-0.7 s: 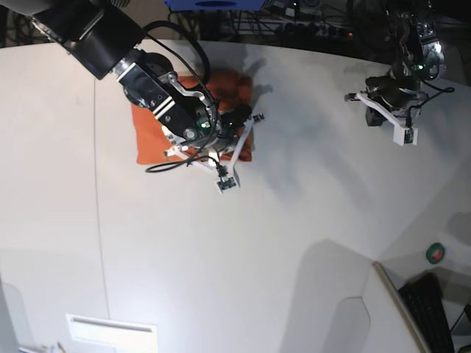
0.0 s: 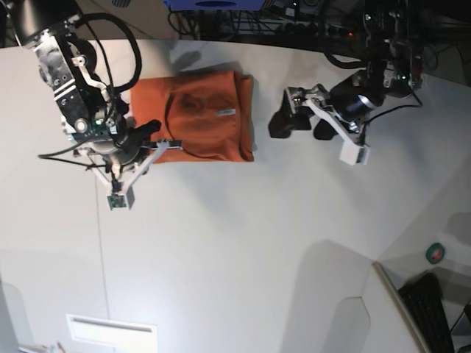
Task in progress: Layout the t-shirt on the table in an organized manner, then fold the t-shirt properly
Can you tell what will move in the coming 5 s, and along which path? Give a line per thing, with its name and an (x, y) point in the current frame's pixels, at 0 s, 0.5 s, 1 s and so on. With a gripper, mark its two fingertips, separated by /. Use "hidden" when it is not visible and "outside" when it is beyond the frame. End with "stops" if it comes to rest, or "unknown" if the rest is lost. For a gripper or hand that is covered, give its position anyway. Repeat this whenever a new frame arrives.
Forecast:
orange t-shirt: (193, 118) (193, 118) (193, 118) (199, 117) (209, 115) (201, 119) (194, 111) stops
robot's left gripper: (315, 136)/(276, 133) (267, 134)/(230, 132) (258, 131)/(220, 128) (238, 123)/(234, 123) (251, 147)/(248, 144) (188, 162)/(188, 157) (187, 147)/(188, 143) (184, 153)/(187, 138) (160, 201)/(163, 152) (272, 192)/(272, 192) (327, 37)/(327, 37)
robot's right gripper: (143, 176)/(143, 176) (83, 181)/(83, 181) (72, 179)/(71, 179) (71, 179)/(71, 179) (59, 174)/(58, 174) (42, 136)/(42, 135) (45, 125)/(45, 124) (47, 126)/(47, 126) (47, 125)/(47, 125) (18, 122)/(17, 122) outside

